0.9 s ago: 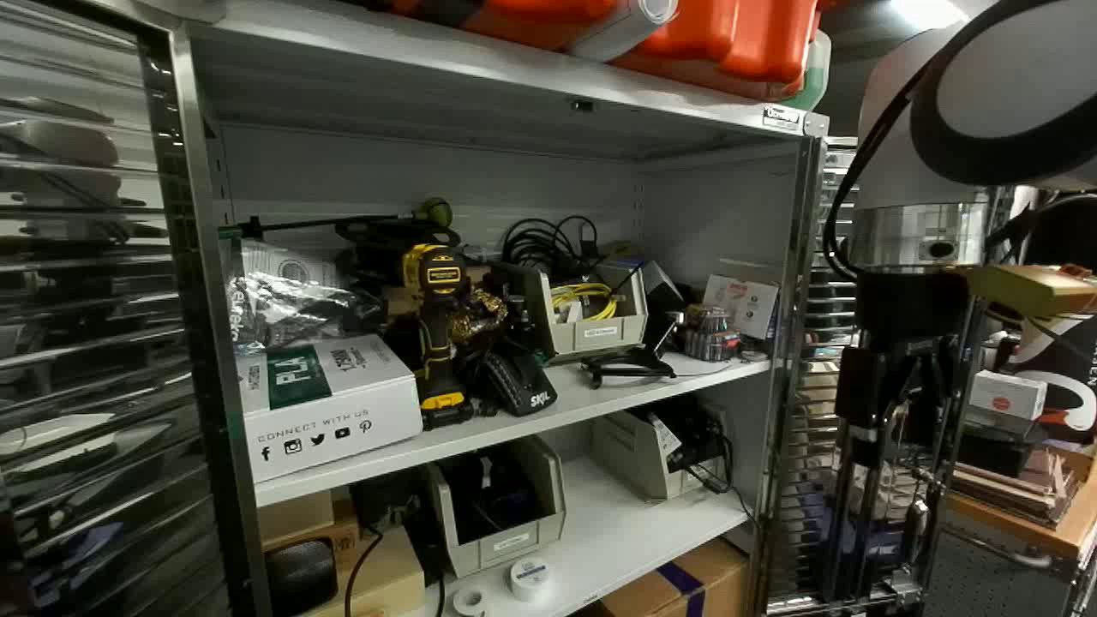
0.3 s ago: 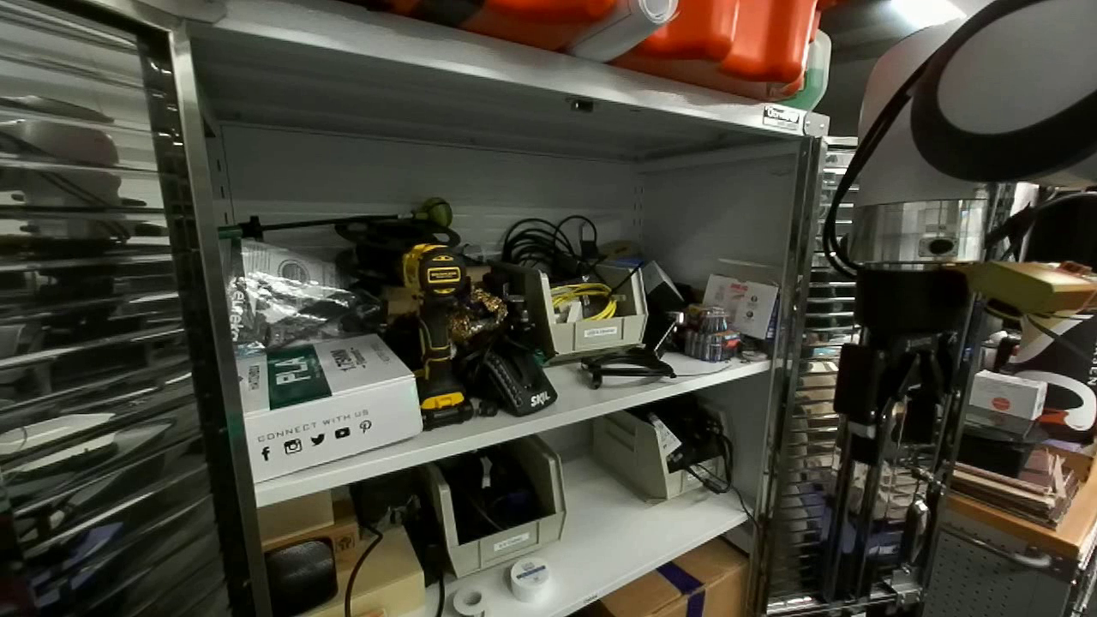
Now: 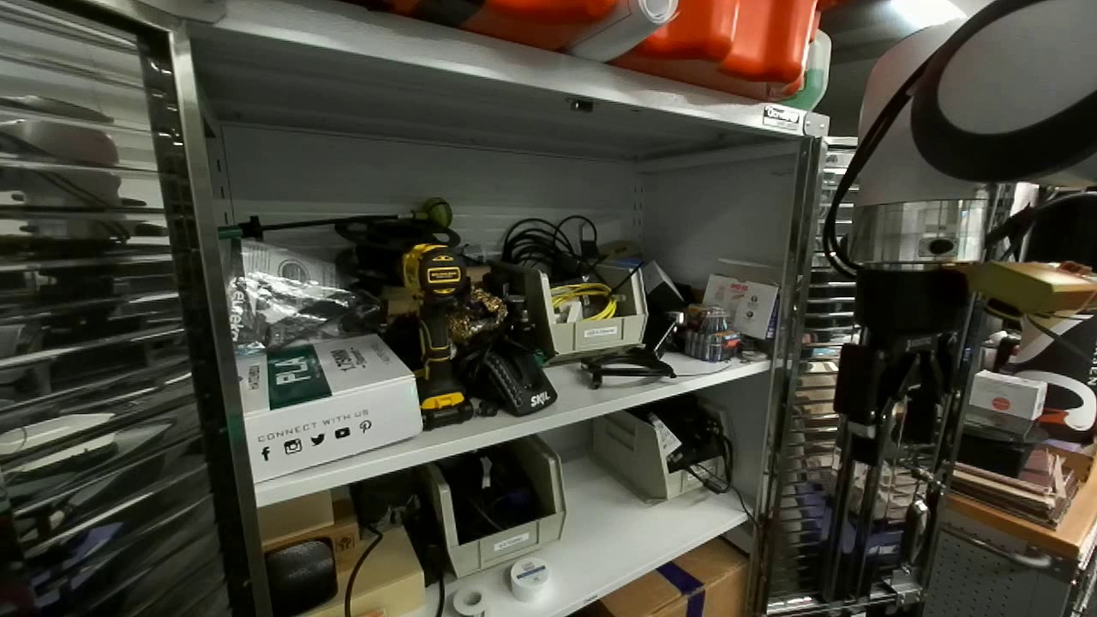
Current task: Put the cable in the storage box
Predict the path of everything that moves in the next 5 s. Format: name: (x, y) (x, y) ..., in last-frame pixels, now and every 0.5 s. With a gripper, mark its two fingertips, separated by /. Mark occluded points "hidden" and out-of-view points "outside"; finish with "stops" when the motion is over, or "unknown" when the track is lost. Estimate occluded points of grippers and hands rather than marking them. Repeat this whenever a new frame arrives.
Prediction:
black cable: (627, 365) (627, 365) (627, 365) (627, 365) (627, 365) (627, 365) (627, 365) (627, 365) (637, 365) (656, 359) (679, 353)
gripper: (917, 440)/(867, 461) (917, 440)/(867, 461) (917, 445)/(868, 467) (849, 430)/(812, 458) (752, 410)/(742, 440) (685, 367)/(694, 395) (656, 349)/(674, 375) (642, 364)/(660, 387) (648, 377)/(655, 385) (666, 369)/(668, 372) (683, 359)/(683, 362)

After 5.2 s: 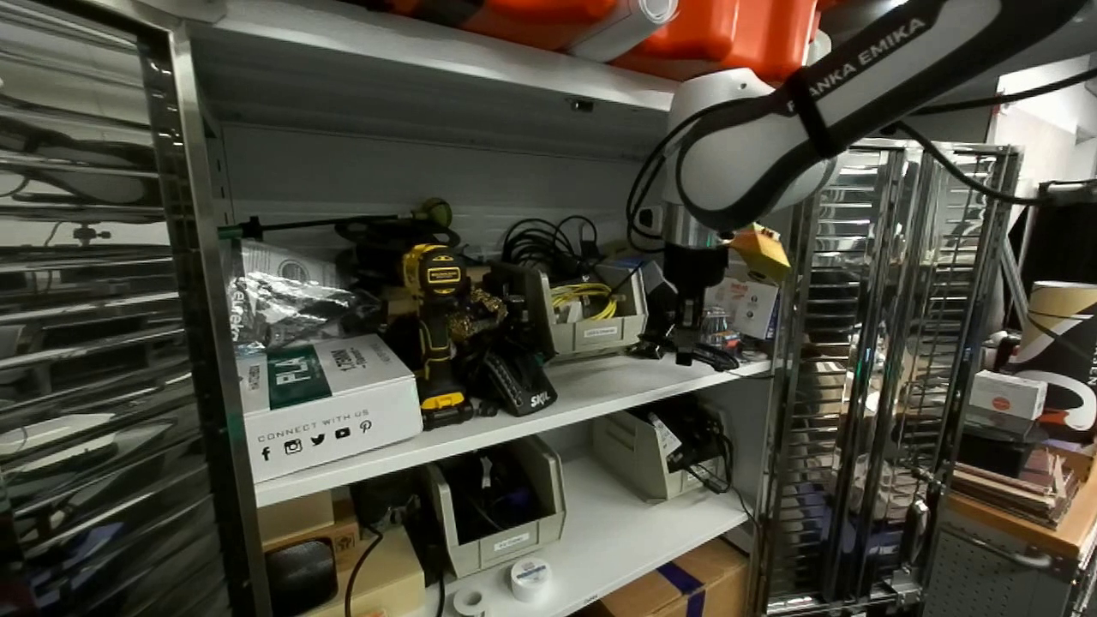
black cable: (689, 351) (687, 356) (648, 315) (598, 251) (572, 242) (566, 265) (569, 278) (573, 283) stops
gripper: (684, 359)/(684, 363) (680, 380)/(678, 386) (644, 316)/(640, 320) (599, 241)/(595, 245) (570, 244)/(566, 248) (565, 270)/(561, 274) (581, 257)/(559, 276) (611, 235)/(572, 260) (691, 276)/(650, 302) (795, 339)/(754, 367) unknown

